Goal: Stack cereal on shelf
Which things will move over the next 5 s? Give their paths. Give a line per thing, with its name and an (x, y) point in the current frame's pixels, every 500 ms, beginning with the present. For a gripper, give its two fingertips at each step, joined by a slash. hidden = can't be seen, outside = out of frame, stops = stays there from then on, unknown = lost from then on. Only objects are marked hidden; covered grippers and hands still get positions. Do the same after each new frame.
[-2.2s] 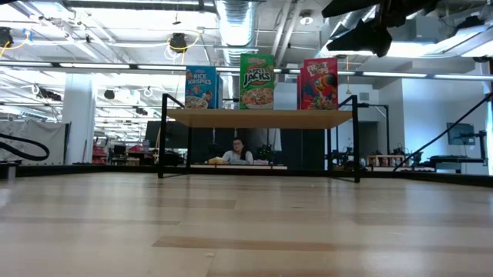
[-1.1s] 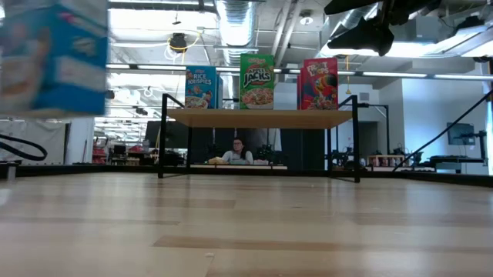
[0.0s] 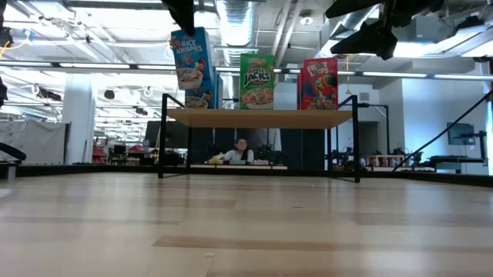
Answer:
blue Rice Krispies box: (193, 58) (197, 68) (199, 77) (197, 82) stops
robot's left gripper: (194, 38)/(192, 34) (199, 49)/(198, 46) (203, 60)/(202, 57) (201, 65)/(200, 62) (202, 65)/(200, 62) (204, 60)/(204, 58) (209, 40)/(207, 36) (213, 21)/(208, 8) (217, 59)/(210, 48) (261, 68)/(261, 59) (258, 80)/(266, 78)
robot's right gripper: (324, 25)/(329, 61) (327, 32)/(332, 66) (333, 25)/(336, 63) (335, 23)/(337, 62) (335, 23)/(337, 62) (335, 23)/(337, 62) (334, 20)/(336, 60) (327, 23)/(331, 61) stops

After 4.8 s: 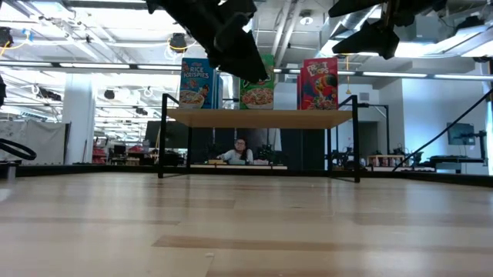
robot's left gripper: (258, 80)/(265, 78) (256, 81)/(265, 80) (254, 84)/(263, 83) (253, 83)/(263, 83) (256, 83)/(266, 81) (261, 71)/(273, 69) (258, 81)/(273, 81) (260, 77)/(275, 77) (263, 77)/(278, 76) (263, 74)/(277, 72) (253, 10)/outside
robot's right gripper: (327, 24)/(331, 60) (327, 24)/(331, 61) (327, 24)/(331, 61) (327, 24)/(331, 61) (327, 23)/(331, 61) (327, 23)/(331, 61) (328, 24)/(332, 61) (330, 22)/(333, 60) (330, 22)/(333, 60) (330, 22)/(333, 60) (332, 9)/(330, 45)

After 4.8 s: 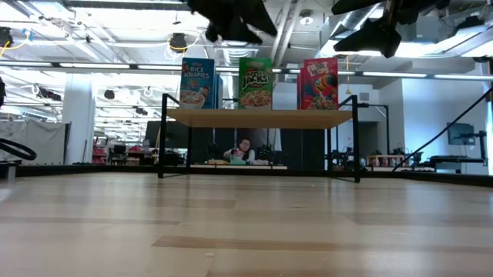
robot's left gripper: (263, 43)/(277, 38) outside (163, 25)/(155, 8) (144, 69)/(131, 54) (137, 96)/(127, 87) (136, 104)/(127, 96) (132, 103)/(117, 95) (131, 113)/(119, 105) (131, 111)/(117, 111) (131, 109)/(116, 108) (132, 80)/(118, 74)
robot's right gripper: (330, 22)/(333, 59) outside/(338, 8) (363, 11)/(352, 41) (370, 48)/(358, 76) (378, 56)/(364, 84) (379, 81)/(367, 106) (383, 107)/(372, 127) (383, 108)/(373, 128) (384, 110)/(373, 129) (387, 80)/(375, 108) (383, 57)/(374, 89)

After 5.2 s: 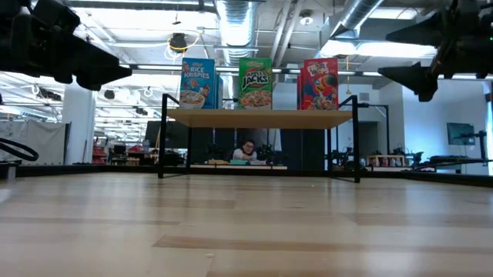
robot's right gripper: (383, 50)/(376, 83) (388, 39)/(380, 74) (386, 45)/(379, 79) stops

